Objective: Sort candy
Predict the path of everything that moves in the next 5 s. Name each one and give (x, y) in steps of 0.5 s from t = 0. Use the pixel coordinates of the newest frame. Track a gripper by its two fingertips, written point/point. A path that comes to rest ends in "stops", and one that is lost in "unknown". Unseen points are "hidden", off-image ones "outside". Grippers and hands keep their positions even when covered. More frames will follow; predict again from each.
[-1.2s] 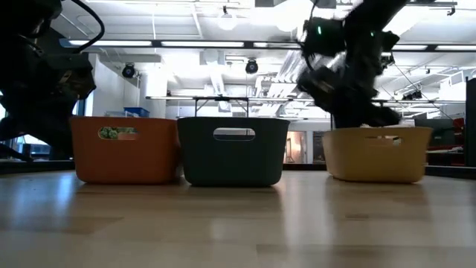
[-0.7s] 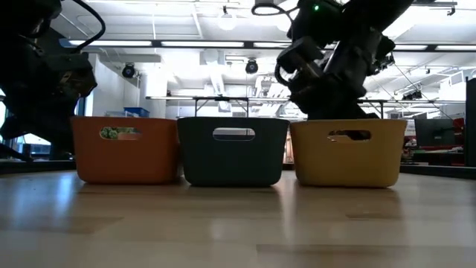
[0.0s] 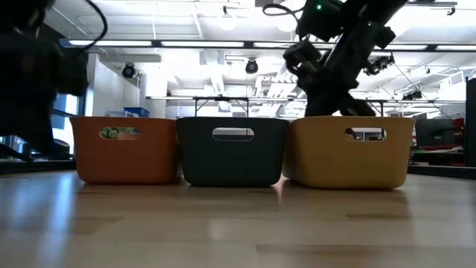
robot's left gripper: (48, 156)/(48, 156) (158, 30)/(158, 30) (145, 33)/(145, 33) (143, 52)/(143, 52) (142, 54)/(142, 54) (142, 54)/(142, 54) (126, 62)/(126, 62) (118, 74)/(118, 73) (116, 61)/(116, 61) stops
robot's right gripper: (307, 129)/(307, 129) (290, 76)/(290, 76) (312, 31)/(312, 31) (319, 24)/(319, 24) (339, 26)/(339, 27) (345, 54)/(345, 54) (367, 139)/(367, 139) (369, 86)/(369, 86) (374, 58)/(374, 58) (374, 71)/(374, 71) (374, 71)/(374, 71)

